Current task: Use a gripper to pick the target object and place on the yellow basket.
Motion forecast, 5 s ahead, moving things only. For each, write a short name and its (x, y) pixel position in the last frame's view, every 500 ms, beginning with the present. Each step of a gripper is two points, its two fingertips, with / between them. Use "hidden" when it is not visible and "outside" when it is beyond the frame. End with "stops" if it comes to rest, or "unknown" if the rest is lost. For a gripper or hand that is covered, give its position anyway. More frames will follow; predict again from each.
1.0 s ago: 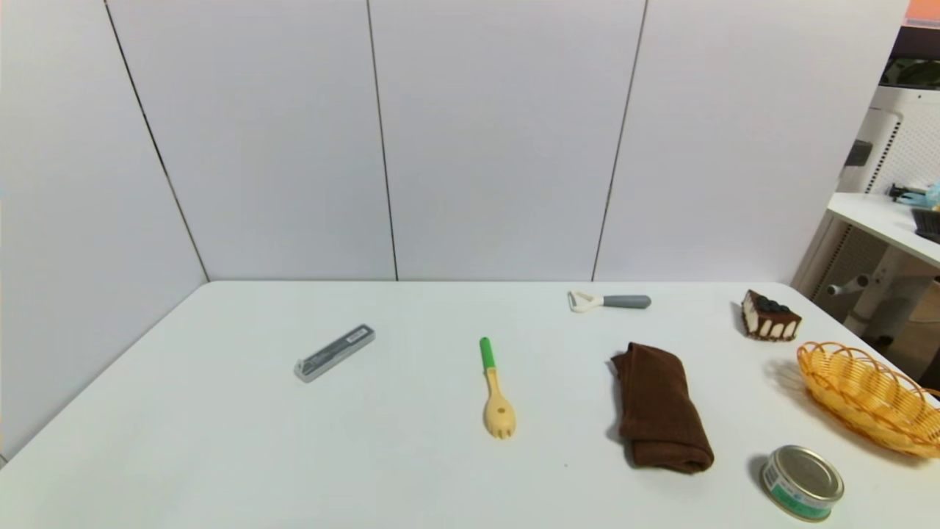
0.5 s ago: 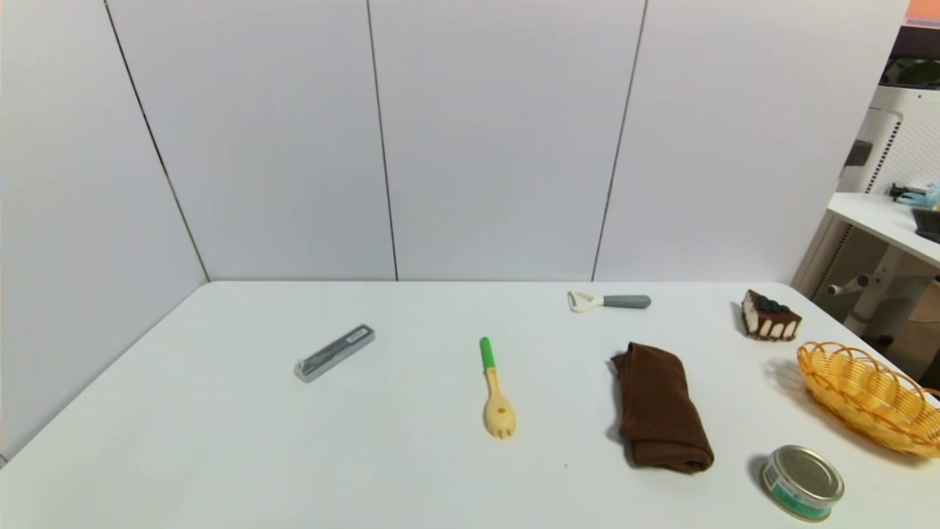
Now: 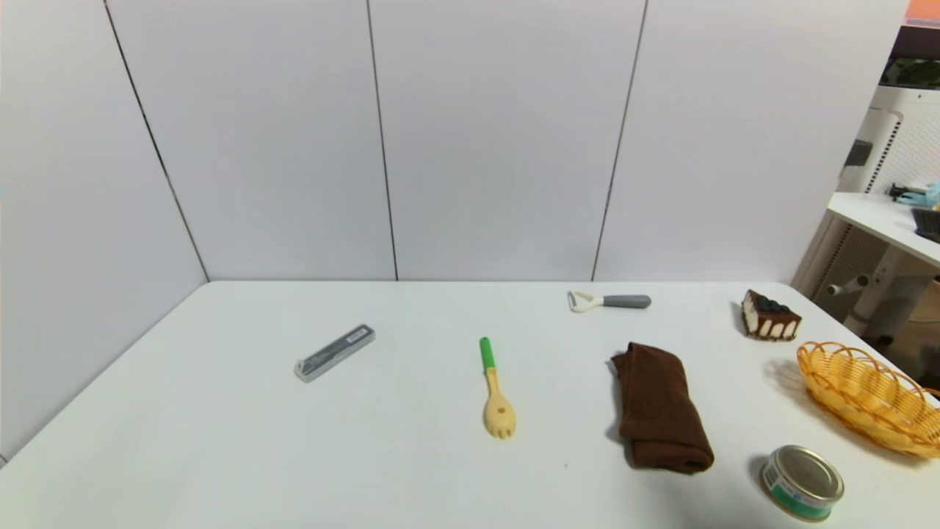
brown folded towel: (661, 408) (661, 408) (661, 408) (661, 408) (661, 408) (662, 409) (662, 410) (674, 407) (718, 361) (873, 315) (910, 326)
robot's right gripper: (913, 341)/outside (712, 247)/(783, 227) (659, 312)/(736, 314) (645, 357)/(729, 370) (641, 382)/(725, 396) (627, 393)/(707, 403) (627, 398)/(685, 405) (658, 403)/(673, 404) (703, 354)/(719, 354) (861, 311)/(876, 305) (915, 351)/(925, 343)

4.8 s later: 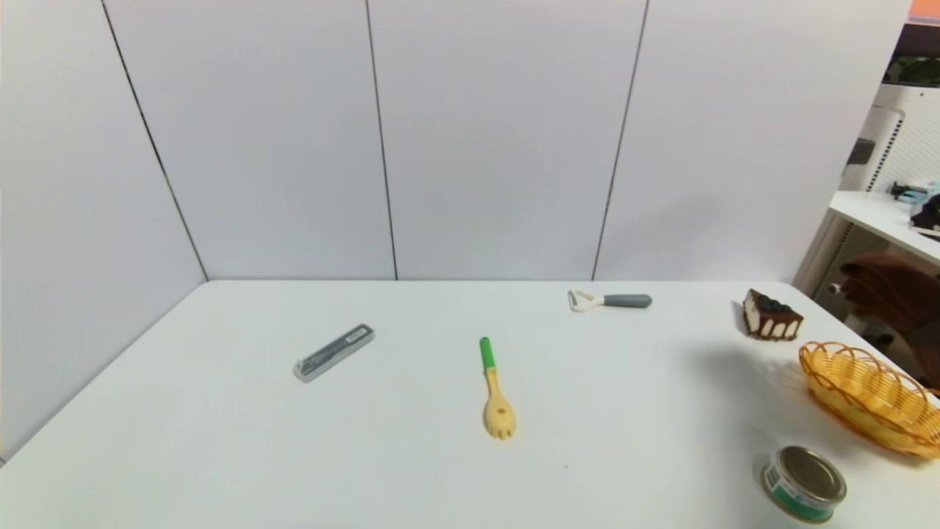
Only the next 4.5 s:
brown folded towel: (918, 314) (897, 343) (885, 361) (873, 377) stops
robot's right gripper: (917, 336)/(929, 327) (891, 352)/(900, 344) (871, 374)/(888, 361) (863, 380)/(898, 354) (907, 359)/outside outside outside outside outside outside

